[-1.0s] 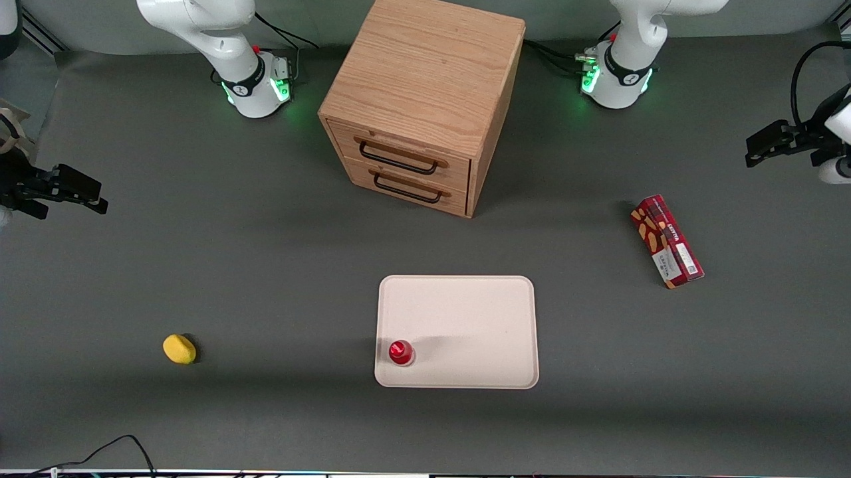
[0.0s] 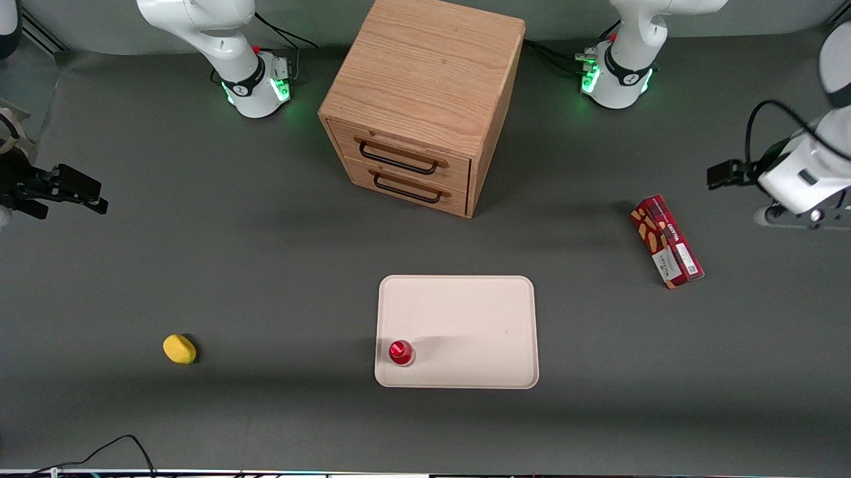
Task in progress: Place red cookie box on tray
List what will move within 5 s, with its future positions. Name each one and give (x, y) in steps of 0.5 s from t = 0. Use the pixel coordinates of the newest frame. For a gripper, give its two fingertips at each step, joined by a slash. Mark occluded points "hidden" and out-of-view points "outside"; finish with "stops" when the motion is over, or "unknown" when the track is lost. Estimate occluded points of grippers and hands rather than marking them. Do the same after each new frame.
red cookie box: (666, 242) (666, 242) (666, 242) (666, 242) (667, 242) (674, 238) (681, 210) (590, 237) (517, 287) (504, 310) (505, 316)
gripper: (711, 185)/(765, 187) (682, 236)/(727, 236) (663, 255)/(698, 249) (655, 247)/(687, 240) (660, 246)/(671, 244) (671, 245)/(680, 244) (699, 206)/(711, 207) (575, 240)/(586, 238) (507, 298)/(516, 295) (500, 319)/(509, 316) (501, 322)/(510, 320)

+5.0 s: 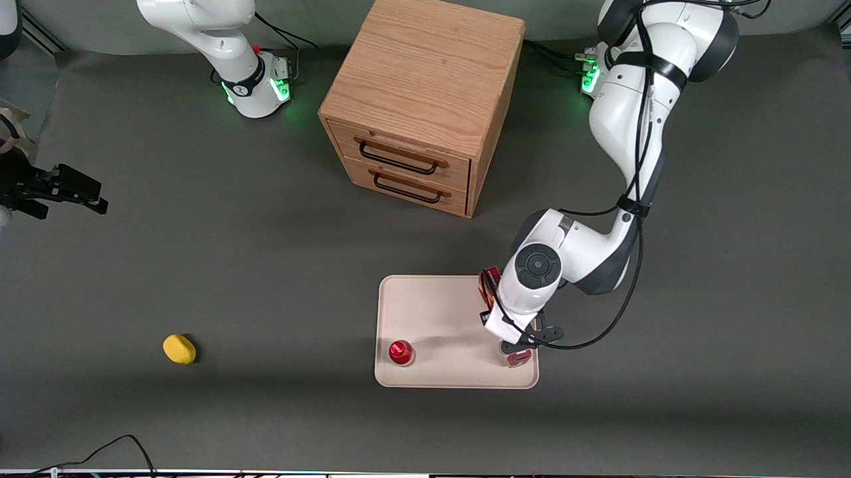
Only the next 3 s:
gripper: (501, 323)/(510, 320) (500, 324)/(509, 321) (494, 325)/(517, 320) (492, 319)/(529, 309) (517, 279)/(562, 269) (616, 227)/(669, 225) (721, 179)/(777, 182)

